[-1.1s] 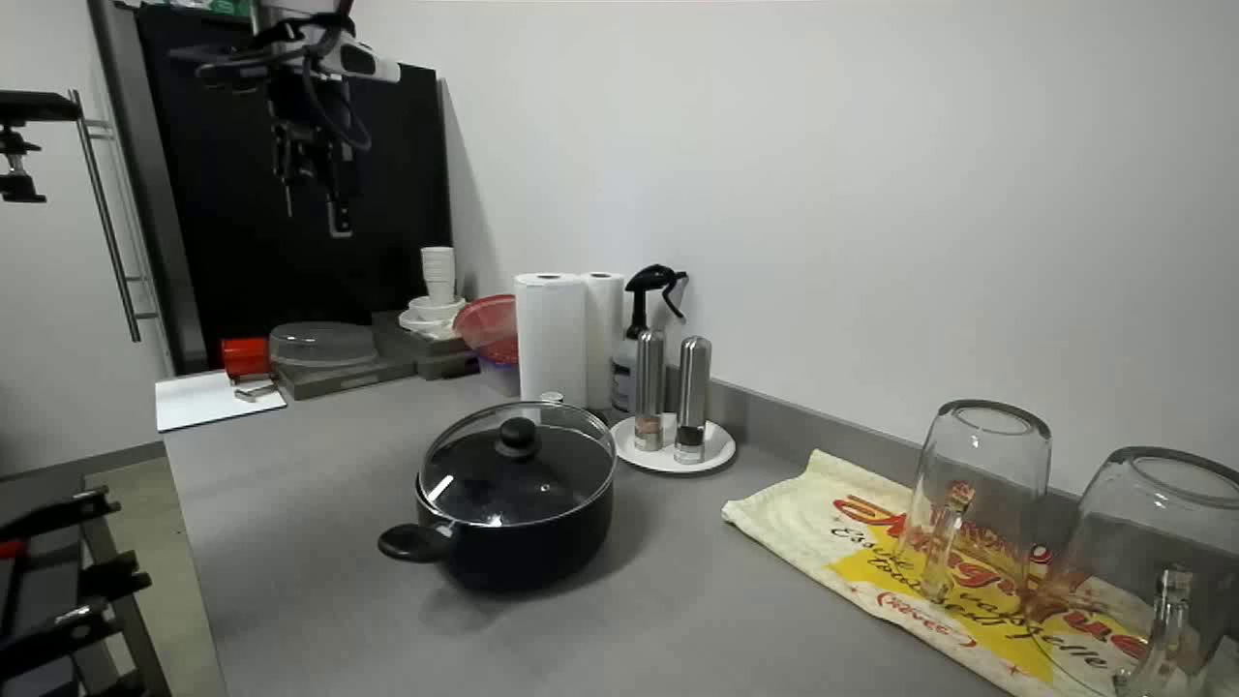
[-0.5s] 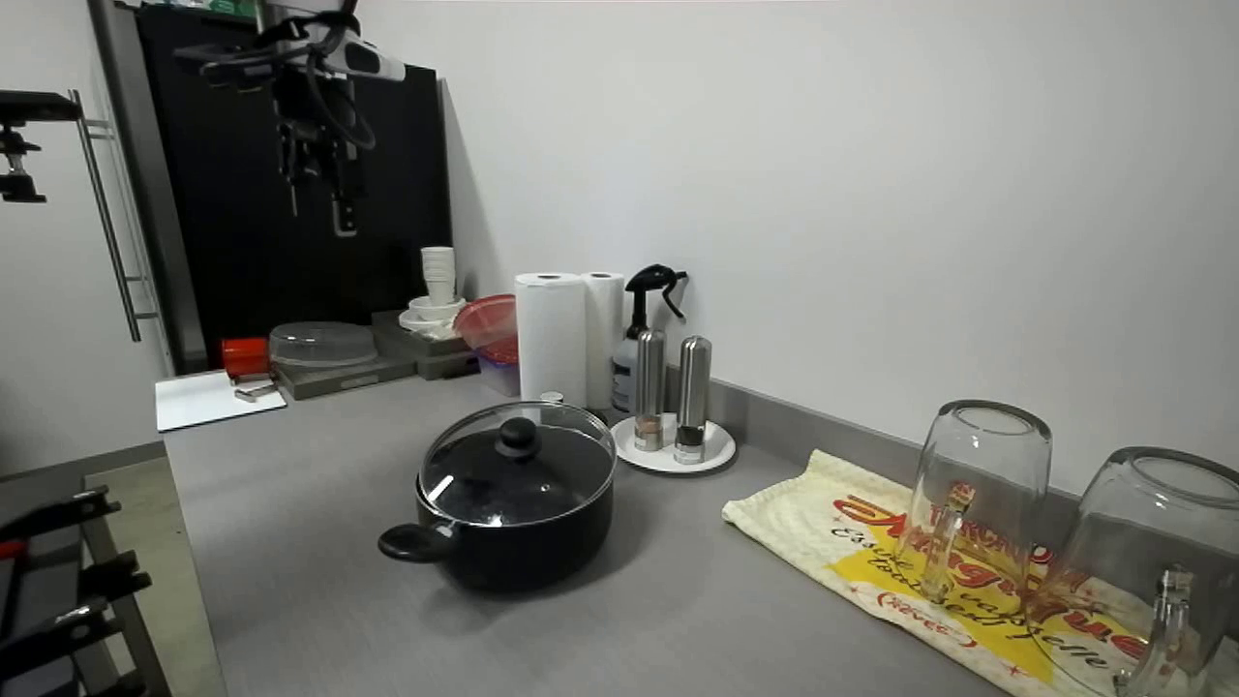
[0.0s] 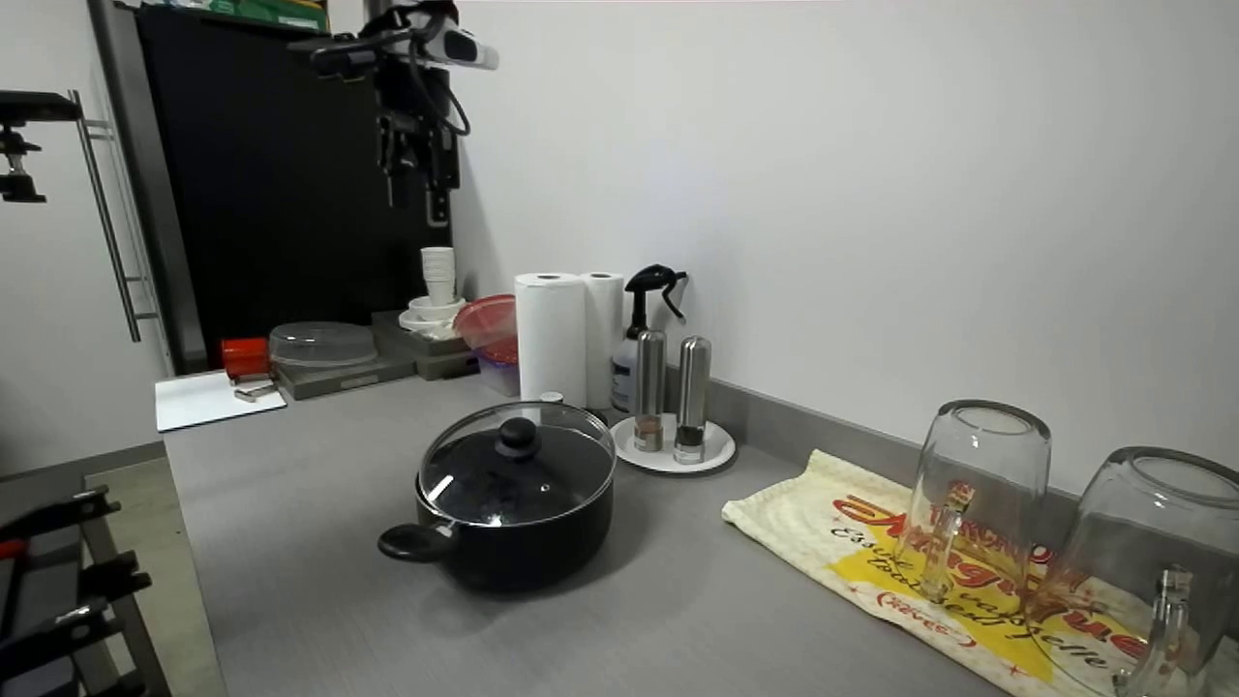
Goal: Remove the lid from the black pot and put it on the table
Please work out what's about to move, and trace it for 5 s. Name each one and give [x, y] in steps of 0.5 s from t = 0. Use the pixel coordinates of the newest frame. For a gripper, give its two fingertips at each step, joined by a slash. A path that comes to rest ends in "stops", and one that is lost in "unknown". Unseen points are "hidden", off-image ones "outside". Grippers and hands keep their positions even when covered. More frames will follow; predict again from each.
glass pot lid with black knob: [517, 463] [517, 463] [517, 463] [517, 463] [517, 463] [517, 463] [517, 463] [518, 462] [519, 461] [474, 391] [430, 321]
gripper: [437, 226]/[402, 211] [489, 304]/[458, 286] [496, 365]/[471, 342] [513, 411]/[496, 384] [522, 433]/[509, 405] [520, 443]/[510, 413] [526, 452]/[517, 422] [526, 447]/[522, 431] [528, 443]/[523, 427] [530, 348]/[522, 337] [450, 292]/[435, 287]

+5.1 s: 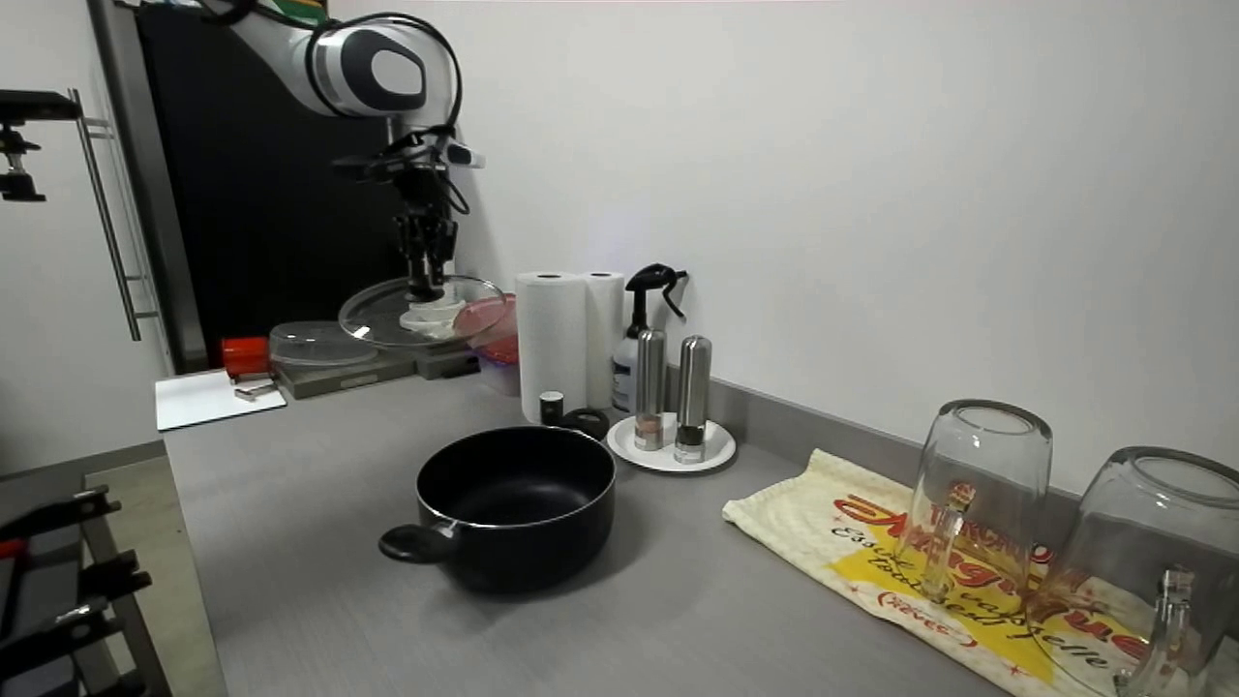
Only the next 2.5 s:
glass pot lid with black knob: [424, 312] [370, 343] [378, 398] [393, 423] [400, 425] [405, 426]
gripper: [437, 289]/[421, 286] [381, 318]/[360, 318] [394, 386]/[374, 386] [410, 401]/[391, 402] [419, 405]/[400, 406] [421, 405]/[394, 406]

